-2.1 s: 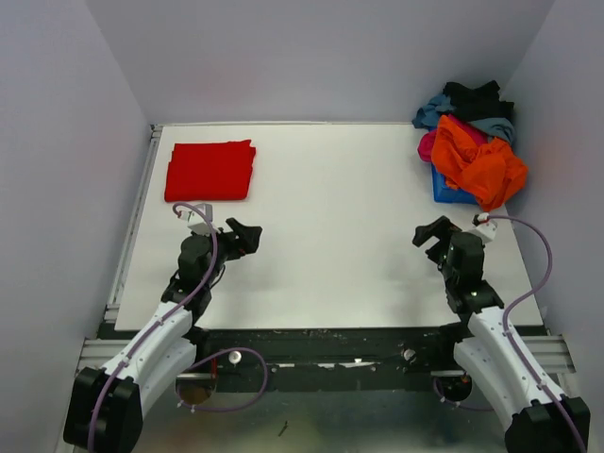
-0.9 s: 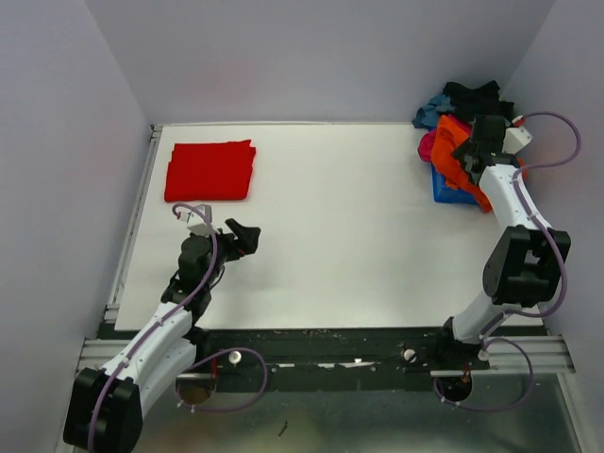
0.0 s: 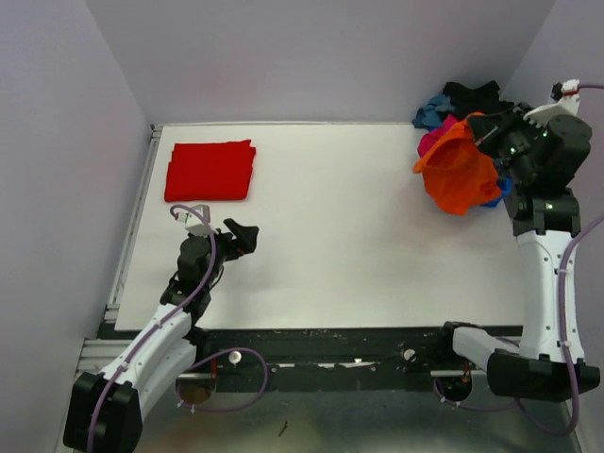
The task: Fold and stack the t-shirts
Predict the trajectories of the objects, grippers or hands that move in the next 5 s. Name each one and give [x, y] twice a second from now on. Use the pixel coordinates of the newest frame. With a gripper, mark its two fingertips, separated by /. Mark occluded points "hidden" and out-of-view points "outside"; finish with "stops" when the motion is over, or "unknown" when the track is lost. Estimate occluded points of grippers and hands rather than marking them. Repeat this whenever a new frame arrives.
orange t-shirt: [460, 168] [391, 180] [337, 210] [329, 229] [329, 230] [328, 232] [328, 232] [330, 230] [336, 217] [344, 190] [345, 162]
robot's left gripper: [233, 233]/[256, 227] [237, 232]/[260, 228] [255, 233]/[277, 235] [279, 218]/[299, 218] [293, 214]/[314, 213] [290, 205]/[309, 200] [294, 201]/[313, 197] [301, 199]/[316, 196] [297, 195]/[297, 195] [269, 165]/[269, 165] [232, 126]/[232, 126]
robot's right gripper: [470, 118]/[470, 118] [388, 107]/[388, 107] [365, 148]/[390, 153] [359, 214]/[376, 216] [332, 215]/[348, 214] [321, 195]/[337, 195] [337, 207]/[337, 207] [356, 206]/[356, 206] [408, 195]/[408, 195] [433, 119]/[433, 119] [464, 79]/[464, 79]

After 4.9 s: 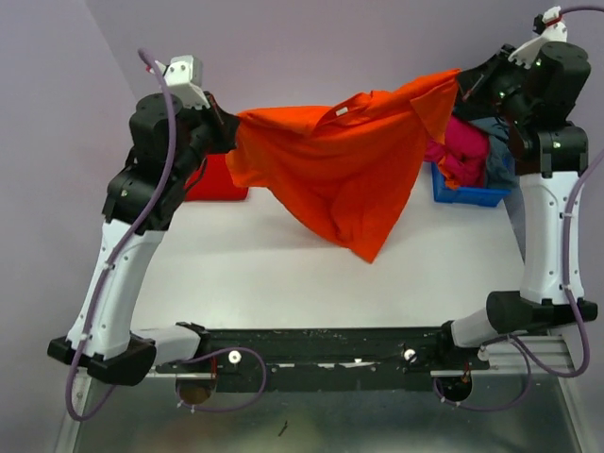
orange t-shirt: [343, 159] [363, 185] [366, 239] [344, 226] [320, 223] [310, 226] [302, 229] [302, 229] [305, 232] [338, 241] [338, 241]
robot's left gripper: [238, 118]/[238, 118] [200, 145]/[200, 145] [235, 157]/[235, 157] [239, 177]/[239, 177] [205, 199]/[205, 199] [192, 210]/[192, 210] [191, 215]/[191, 215] [177, 214]/[188, 196] [172, 203]/[184, 186] [224, 207]/[237, 195] [280, 173]/[294, 170]
robot's right gripper: [460, 75]/[460, 75] [543, 101]/[543, 101] [475, 84]/[475, 84] [384, 119]/[384, 119] [325, 129]/[325, 129] [326, 147]/[343, 150] [368, 219]/[385, 223] [372, 255]/[386, 259] [387, 257]/[387, 257] [425, 237]/[451, 255] [414, 237]/[437, 249]

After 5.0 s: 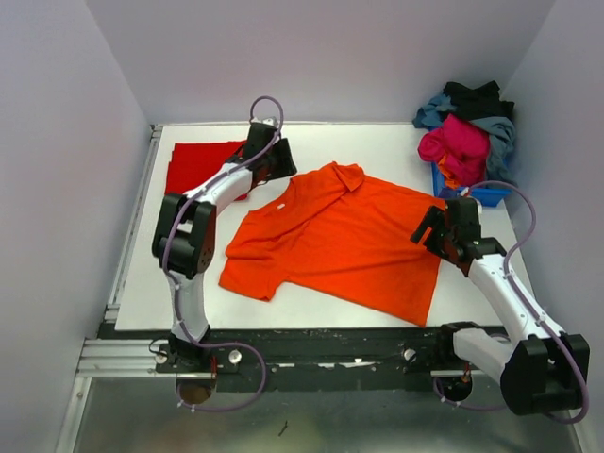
orange t-shirt: [338, 241] [337, 239] [334, 236] [333, 235] [333, 235] [329, 233] [320, 229] [308, 222] stops
folded red t-shirt: [210, 171] [210, 171] [210, 171] [210, 171] [210, 171] [208, 171] [202, 171] [188, 172] stops
robot's left gripper: [279, 173]/[294, 170] [290, 180]/[298, 179] [268, 173]/[268, 173] [258, 163]/[266, 160] [272, 170]/[282, 167] [261, 170]/[275, 167] [239, 170]/[252, 165] [219, 170]/[233, 164] [247, 177]/[263, 172] [217, 206]/[243, 194] [194, 257]/[218, 240]
robot's right gripper: [415, 237]/[438, 249] [412, 237]/[435, 249] [413, 245]/[436, 258] [414, 251]/[436, 266] [414, 251]/[437, 266] [414, 250]/[437, 265] [414, 249]/[437, 264] [411, 255]/[434, 269] [398, 264]/[421, 275] [395, 280]/[415, 290] [400, 292]/[413, 299]

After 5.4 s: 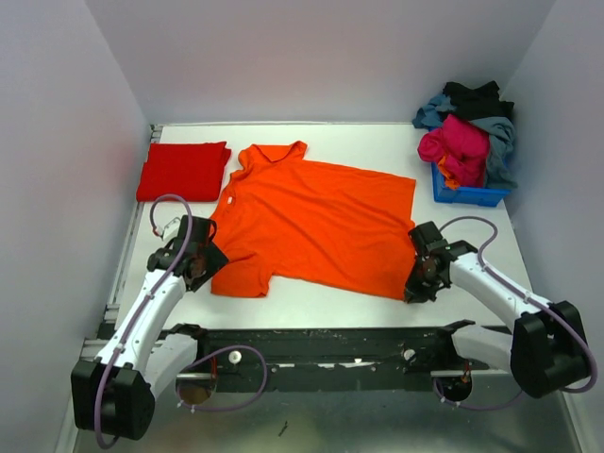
orange t-shirt: [304, 221] [304, 220] [304, 220] [304, 220] [307, 216] [308, 209] [308, 203] [310, 201] [312, 200] stops
robot's left gripper: [204, 279]/[222, 264] [208, 285]/[221, 275] [210, 294]/[223, 284] [216, 288]/[216, 288] [214, 247]/[214, 247] [221, 215]/[221, 215] [229, 193]/[229, 193] [241, 180]/[241, 180] [246, 166]/[246, 166] [249, 164]/[249, 164] [239, 154]/[265, 145]
robot's right gripper: [408, 299]/[408, 299] [407, 284]/[407, 284] [406, 284]/[406, 284] [406, 283]/[406, 283] [407, 271]/[407, 271] [406, 250]/[406, 250] [409, 245]/[409, 245] [413, 233]/[413, 233] [418, 228]/[418, 228] [418, 222]/[418, 222] [408, 209]/[427, 225]

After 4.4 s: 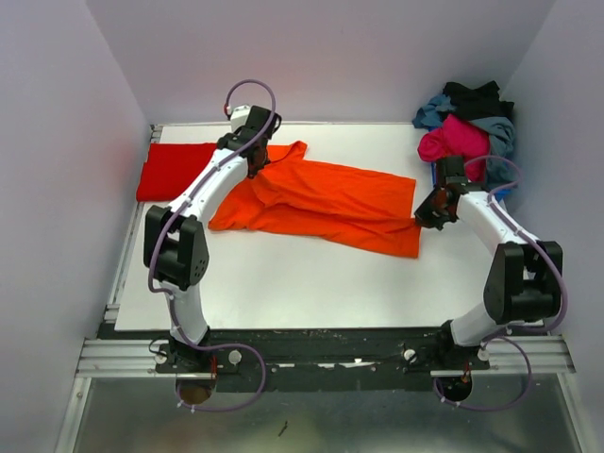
orange t-shirt: [312, 198] [313, 196] [313, 196] [314, 196] [317, 197] [319, 199] [320, 200] [316, 206] [316, 194] [314, 212] [312, 230]
robot's left gripper: [249, 166]/[249, 166] [252, 153]/[253, 153] [224, 175]/[252, 164] [194, 220]/[214, 204] [204, 223]/[220, 210] [211, 232]/[225, 221] [219, 226]/[219, 226] [203, 219]/[203, 219] [196, 180]/[196, 180] [200, 271]/[200, 271] [184, 264]/[203, 242]
robot's right gripper: [418, 223]/[418, 223] [415, 216]/[419, 220] [417, 236]/[429, 247] [412, 251]/[421, 259] [422, 249]/[422, 249] [422, 255]/[422, 255] [422, 258]/[422, 258] [428, 245]/[428, 245] [443, 195]/[443, 195] [424, 284]/[424, 284] [415, 262]/[434, 278]

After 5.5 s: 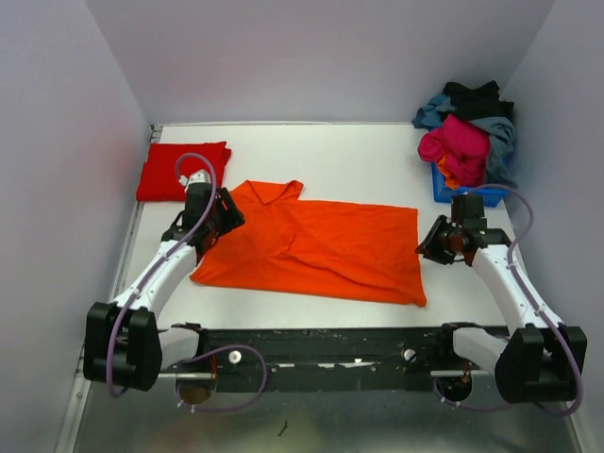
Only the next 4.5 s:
robot's left gripper: [223, 223]/[242, 214] [235, 219]/[254, 213] [243, 219]/[260, 214] [244, 225]/[260, 219] [242, 224]/[259, 218] [242, 224]/[259, 218] [244, 223]/[260, 217] [242, 223]/[258, 217] [242, 211]/[255, 208] [255, 209]/[260, 208]
robot's right gripper: [418, 250]/[424, 254] [416, 263]/[422, 267] [426, 262]/[426, 262] [417, 258]/[420, 260] [417, 256]/[424, 261] [418, 265]/[418, 265] [423, 259]/[423, 259] stops

